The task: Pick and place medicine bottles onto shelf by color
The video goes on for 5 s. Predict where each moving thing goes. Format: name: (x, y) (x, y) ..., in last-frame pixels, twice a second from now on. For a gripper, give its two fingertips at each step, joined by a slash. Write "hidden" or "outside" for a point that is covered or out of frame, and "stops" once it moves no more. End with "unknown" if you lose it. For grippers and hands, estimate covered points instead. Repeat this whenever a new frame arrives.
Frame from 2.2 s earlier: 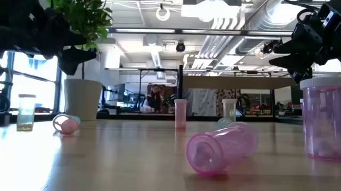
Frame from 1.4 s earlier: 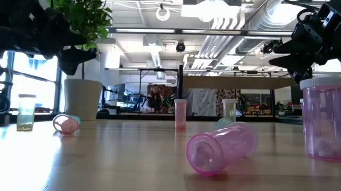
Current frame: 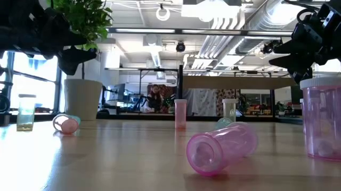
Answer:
yellow pill bottle with white cap: (26, 112) (26, 112) (26, 112) (26, 112) (26, 112) (26, 112) (26, 112) (26, 112) (26, 112) (27, 112) (30, 104)
robot's left gripper: (97, 55)/(88, 43) (97, 55)/(88, 43) (97, 54)/(92, 36) (99, 42)/(95, 22) (99, 9)/outside (67, 34)/(58, 14) (54, 60)/(39, 48) (43, 85)/(22, 80) (40, 97)/(23, 98) (38, 103)/(26, 105) (30, 104)/(22, 105)

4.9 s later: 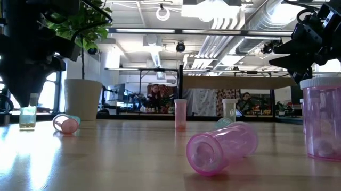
yellow pill bottle with white cap: (29, 112) (33, 73) (107, 47) (137, 34) (160, 29) (171, 36) (172, 43) (177, 37) (182, 30) (183, 29) (184, 27)
robot's left gripper: (35, 104)/(27, 105) (36, 82)/(29, 79) (118, 45)/(119, 41) (137, 32)/(139, 29) (161, 26)/(162, 25) (173, 36)/(174, 35) (167, 44)/(168, 42) (173, 35)/(172, 31) (181, 29)/(181, 25) (183, 28)/(182, 24) (183, 27)/(181, 24)
robot's right gripper: (273, 54)/(269, 63) (273, 54)/(269, 63) (273, 54)/(269, 63) (273, 54)/(269, 63) (273, 54)/(269, 63) (273, 53)/(270, 63) (266, 52)/(266, 63) (264, 22)/(262, 34) outside outside outside/(238, 2)

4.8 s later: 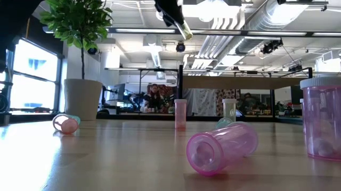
yellow pill bottle with white cap: (183, 29) (185, 25) (188, 21) (190, 19) (191, 19) (192, 19) (194, 19) hidden hidden (223, 45) (211, 60)
robot's left gripper: (183, 28)/(181, 24) (186, 23)/(182, 19) (189, 18)/(186, 15) (189, 18)/(186, 15) (189, 18)/(185, 14) (190, 19)/(185, 14) (188, 19)/(181, 13) (183, 22)/(178, 18) (181, 27)/(177, 23) (184, 26)/(180, 24) (184, 26)/(181, 23)
robot's right gripper: outside outside/(219, 4) (199, 10)/(198, 19) (190, 13)/(188, 24) (190, 16)/(189, 21) (190, 16)/(189, 21) (194, 18)/(193, 23) (215, 8)/(216, 11) (228, 27)/(231, 29) (220, 44)/(222, 45) (207, 60)/(210, 61)

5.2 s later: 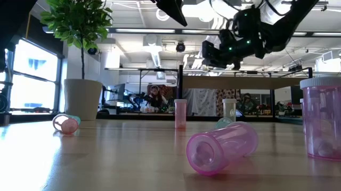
yellow pill bottle with white cap: (207, 64) (209, 70) (210, 71) (211, 72) (211, 73) stops
robot's right gripper: (202, 64)/(205, 65) (208, 68)/(210, 69) (228, 58)/(230, 60) (211, 68)/(214, 69) (207, 74)/(209, 75) (208, 76)/(210, 77) (208, 77)/(213, 78) (209, 73)/(214, 75) (209, 70)/(214, 72) (213, 64)/(218, 66) (218, 50)/(223, 53)

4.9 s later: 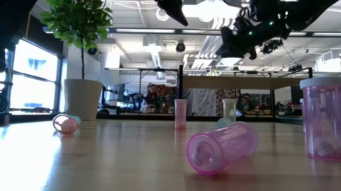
pink pill bottle with white cap: (310, 118) (310, 118) (310, 118) (310, 118) (310, 118) (310, 118) (310, 118) (311, 118) (300, 103) (281, 79) (243, 50)
robot's left gripper: (186, 25)/(183, 22) (180, 39)/(174, 30) (174, 54)/(167, 43) (173, 59)/(171, 49) (155, 68)/(154, 63) (151, 62)/(151, 59) (153, 60)/(152, 57) (153, 60)/(152, 57) (155, 60)/(153, 57) (152, 61)/(150, 62) (155, 65)/(154, 65)
robot's right gripper: (216, 54)/(221, 56) (233, 42)/(237, 46) (263, 32)/(267, 39) (291, 37)/(292, 45) (303, 52)/(305, 61) (314, 79)/(315, 83) (310, 100)/(314, 102) (313, 106)/(316, 107) (317, 105)/(318, 107) (280, 68)/(284, 72) (241, 41)/(246, 43)

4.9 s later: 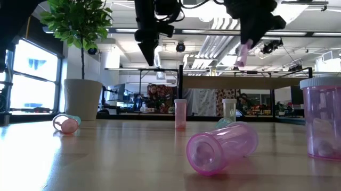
pink pill bottle with white cap: (244, 53) (242, 39) (254, 40) (252, 56) (248, 64) (244, 71) (244, 73) stops
robot's left gripper: (152, 64)/(151, 65) (165, 63)/(165, 61) (165, 63)/(165, 61) (165, 63)/(165, 61) (165, 63)/(165, 61) (165, 63)/(165, 61) (165, 63)/(165, 61) (165, 63)/(165, 61) (165, 63)/(165, 61) (165, 63)/(165, 61) (162, 61)/(162, 59)
robot's right gripper: (245, 44)/(250, 48) (244, 32)/(248, 33) (256, 37)/(261, 37) (251, 55)/(255, 55) (243, 65)/(247, 65) (243, 66)/(248, 67) (243, 70)/(248, 70) (243, 71)/(248, 71) (242, 71)/(249, 72) (241, 69)/(248, 70) (239, 54)/(246, 54)

